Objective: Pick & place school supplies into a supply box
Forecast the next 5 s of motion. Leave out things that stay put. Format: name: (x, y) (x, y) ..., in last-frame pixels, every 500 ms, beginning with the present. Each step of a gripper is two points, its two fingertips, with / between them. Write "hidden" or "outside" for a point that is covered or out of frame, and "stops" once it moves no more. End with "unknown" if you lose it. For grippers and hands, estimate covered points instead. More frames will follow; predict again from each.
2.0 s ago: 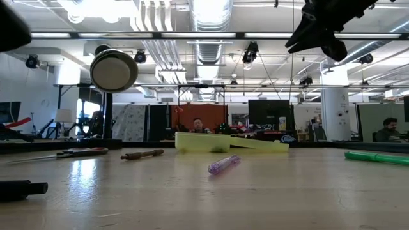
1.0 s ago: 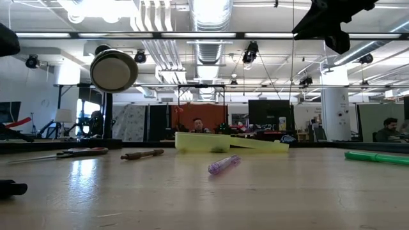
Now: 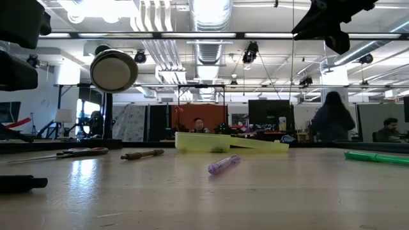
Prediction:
black pen: (11, 184) (46, 126) (126, 50) (170, 16) hidden hidden hidden hidden hidden hidden hidden
robot's left gripper: outside (7, 115)/(6, 115) (136, 45)/(136, 44) (172, 8)/(172, 6) outside outside outside outside outside outside outside
robot's right gripper: (292, 35)/(293, 39) (291, 35)/(293, 39) (290, 32)/(292, 36) outside outside outside outside outside outside outside outside

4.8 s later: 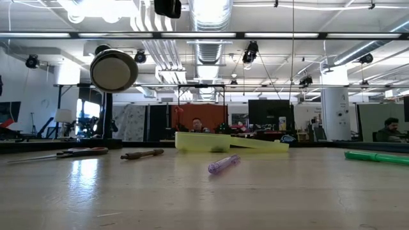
black pen: hidden hidden hidden hidden (215, 21) (218, 60) (214, 89) (209, 102) (215, 115) (214, 132) (216, 137)
robot's left gripper: outside outside outside outside outside outside outside outside (143, 12)/(150, 13) outside outside
robot's right gripper: outside outside outside outside (211, 30)/(213, 32) (222, 68)/(224, 69) (211, 88)/(213, 89) (207, 100)/(209, 101) (213, 113)/(215, 114) (213, 132)/(215, 133) (214, 135)/(216, 136)

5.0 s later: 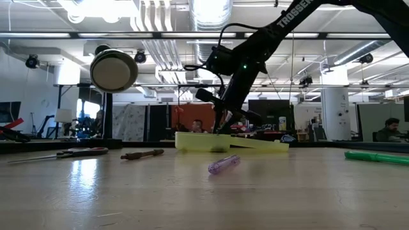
black pen: (216, 137) (217, 146) stops
brown pen: (142, 155) (142, 155) (142, 155) (142, 155) (142, 155) (142, 155) (142, 155) (142, 155) (142, 155) (145, 147) (156, 150)
robot's left gripper: outside outside outside outside (149, 8)/outside (133, 63)/(143, 53) (128, 111)/(141, 107) (129, 137)/(142, 136) (128, 156)/(140, 156) (136, 150)/(138, 150) (150, 118)/(150, 118)
robot's right gripper: (214, 135)/(216, 136) (215, 136)/(220, 138) (217, 101)/(221, 103) (226, 46)/(229, 50) (249, 33)/(252, 37) (254, 28)/(257, 32) (257, 30)/(259, 34) (263, 31)/(265, 35) (267, 28)/(269, 32) stops

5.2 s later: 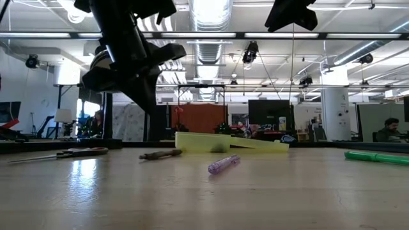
brown pen: (160, 155) (161, 155) (162, 155) (162, 155) (162, 155) (164, 155) (165, 155) (163, 155) (168, 155) (167, 152) (168, 130)
robot's left gripper: (151, 112)/(152, 112) (157, 127)/(161, 125) (157, 141)/(166, 138) (159, 141)/(169, 137) (151, 147)/(161, 144) (159, 146)/(169, 142) (157, 153)/(167, 150) (156, 155)/(166, 152) (158, 158)/(159, 157) (155, 153)/(156, 153) (159, 132)/(159, 132)
robot's right gripper: (266, 28)/(269, 32) (266, 28)/(269, 31) (268, 24)/(270, 28) (273, 21)/(275, 25) (274, 19)/(276, 24) stops

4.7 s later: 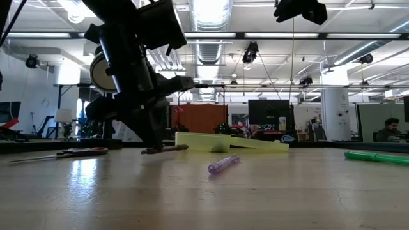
brown pen: (164, 149) (171, 118) (180, 105) (190, 97) (199, 108) (204, 121) (199, 131) (192, 137) (191, 143) (191, 149) (191, 150)
robot's left gripper: (154, 146)/(154, 146) (163, 117)/(164, 117) (181, 90)/(181, 89) (188, 95)/(189, 94) (190, 110)/(190, 110) (200, 119)/(201, 119) (189, 132)/(190, 132) (187, 133)/(188, 133) (185, 143)/(187, 143) (185, 141)/(188, 140) (187, 116)/(191, 116)
robot's right gripper: (275, 18)/(277, 22) (275, 18)/(277, 22) (274, 17)/(276, 21) (276, 16)/(278, 20) (284, 9)/(285, 13) (293, 6)/(294, 10) (297, 2)/(298, 7) (301, 1)/(302, 6) stops

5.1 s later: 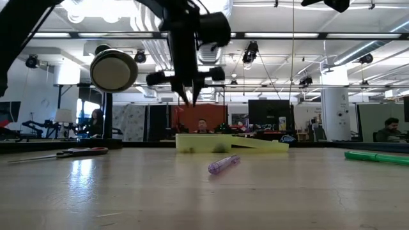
green pen: (380, 158) (380, 158) (380, 158) (380, 158) (380, 158) (380, 158) (376, 155) (359, 139) (342, 124) (319, 104) (273, 69)
robot's left gripper: (187, 104)/(191, 104) (189, 48)/(192, 48) (174, 20)/(177, 20) (141, 32)/(142, 31) (128, 32)/(129, 30) (102, 61)/(102, 59) (104, 63)/(105, 61) (105, 63)/(105, 60) (107, 62)/(108, 60) (113, 61)/(115, 59) (140, 40)/(142, 35)
robot's right gripper: (301, 1)/(302, 6) (293, 10)/(295, 15) (292, 27)/(296, 32) (330, 52)/(336, 56) (342, 90)/(356, 97) (352, 116)/(366, 122) (354, 148)/(368, 151) (360, 166)/(368, 165) (344, 150)/(346, 151) (287, 103)/(289, 105) (237, 50)/(238, 54)

